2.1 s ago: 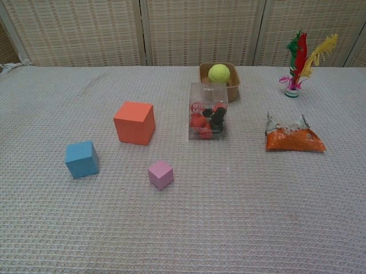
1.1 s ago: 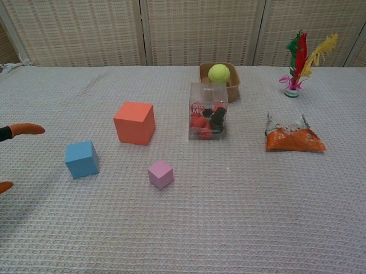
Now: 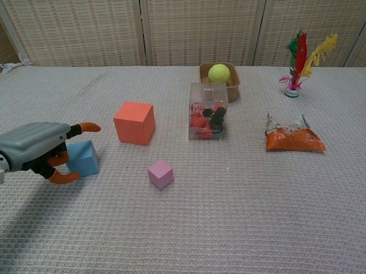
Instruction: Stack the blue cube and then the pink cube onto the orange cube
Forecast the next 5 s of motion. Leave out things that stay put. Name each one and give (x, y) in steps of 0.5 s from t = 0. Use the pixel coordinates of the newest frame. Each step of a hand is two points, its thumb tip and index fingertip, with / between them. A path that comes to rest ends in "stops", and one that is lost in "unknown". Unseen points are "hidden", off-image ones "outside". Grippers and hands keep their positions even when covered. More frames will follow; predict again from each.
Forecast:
blue cube: (82, 159) (79, 158) (76, 141) (95, 111) (123, 95) (134, 96) (135, 99) (134, 102) stops
robot hand with orange fingertips: (79, 175)/(100, 129) (75, 169)/(89, 137) (72, 152)/(85, 122) (88, 123)/(105, 93) (115, 106)/(134, 79) (126, 106)/(146, 81) (128, 108)/(148, 85) (126, 111)/(146, 87) (125, 110)/(145, 86) (125, 110)/(149, 81) (109, 130)/(139, 94)

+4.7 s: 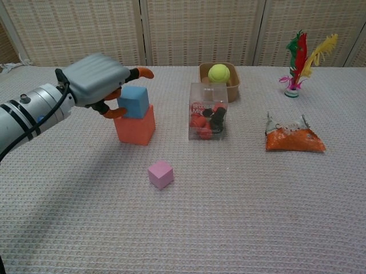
pink cube: (161, 174) (161, 174) (161, 174) (161, 174) (161, 174) (160, 175) (158, 177) (149, 167) (113, 134) (104, 104) (112, 84)
robot hand with orange fingertips: (126, 110)/(153, 77) (98, 143)/(131, 105) (88, 174)/(123, 134) (112, 188)/(145, 151) (136, 186)/(165, 156) (144, 185)/(167, 163) (149, 183)/(164, 167) (140, 171)/(154, 156) (104, 138)/(118, 122) (96, 107)/(110, 91) (106, 87)/(117, 72)

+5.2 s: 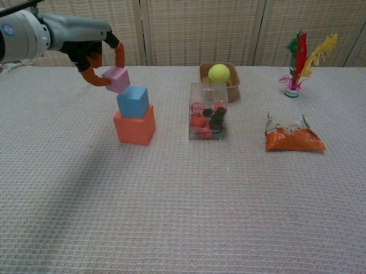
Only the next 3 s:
pink cube: (116, 79) (120, 77) (127, 80) (130, 83) stops
robot hand with orange fingertips: (110, 82)/(120, 67) (114, 80)/(123, 66) (122, 83)/(131, 69) (125, 86)/(133, 72) (125, 87)/(135, 73) (126, 87)/(139, 71) (125, 90)/(142, 72)

